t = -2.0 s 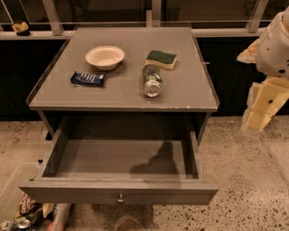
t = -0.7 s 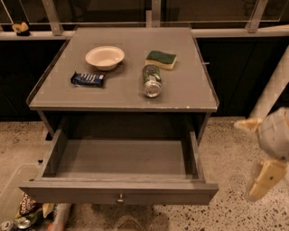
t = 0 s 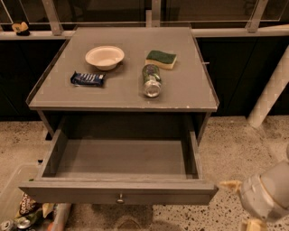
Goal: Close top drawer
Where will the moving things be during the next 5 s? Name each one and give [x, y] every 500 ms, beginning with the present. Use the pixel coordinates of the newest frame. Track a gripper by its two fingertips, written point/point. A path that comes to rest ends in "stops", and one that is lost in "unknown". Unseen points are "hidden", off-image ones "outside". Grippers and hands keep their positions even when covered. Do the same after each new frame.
grey top drawer: [124, 156] [124, 156] [124, 156] [124, 156] [124, 153] [125, 148] [126, 144] [126, 143] stops
robot gripper with yellow fingers: [220, 184]/[242, 229] [220, 185]/[240, 229] [223, 189]/[244, 229] [221, 195]/[241, 229] [218, 192]/[239, 229] [213, 185]/[238, 229] [209, 178]/[236, 229] [218, 165]/[242, 219] [226, 153]/[248, 209] [227, 149]/[247, 208] [212, 160]/[234, 222]

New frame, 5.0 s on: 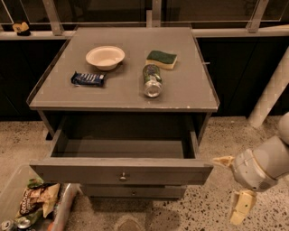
grey top drawer: [126, 140] [126, 139] [126, 139] [126, 139] [126, 139] [126, 139] [126, 138] [127, 130] [128, 124] stops
robot gripper with yellow fingers: [212, 160]/[234, 222] [202, 158]/[226, 220] [203, 159]/[227, 221] [199, 159]/[226, 229] [200, 162]/[225, 228] [195, 166]/[220, 224] [190, 169]/[215, 220] [190, 147]/[212, 193] [191, 120]/[208, 165] [193, 119]/[210, 162] [193, 116]/[210, 167]

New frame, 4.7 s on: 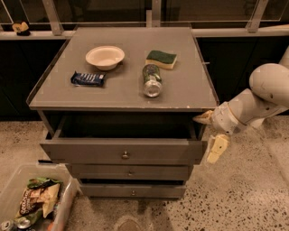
robot gripper with yellow fingers: [193, 119]/[210, 162] [192, 115]/[210, 170] [196, 129]/[214, 185] [200, 151]/[218, 199] [200, 165]/[216, 204] [198, 171]/[213, 206] [196, 169]/[212, 207] [193, 166]/[207, 201] [197, 167]/[204, 197] [202, 162]/[202, 191] [207, 157]/[200, 186]

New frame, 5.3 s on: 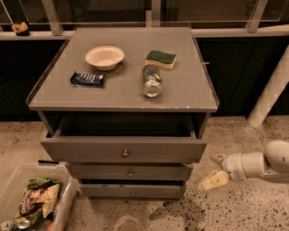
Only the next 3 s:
robot gripper with yellow fingers: [210, 157]/[202, 187] [216, 158]/[205, 197] [219, 158]/[205, 199] [203, 158]/[195, 206] [188, 160]/[188, 214] [184, 155]/[181, 201] [186, 151]/[180, 196]

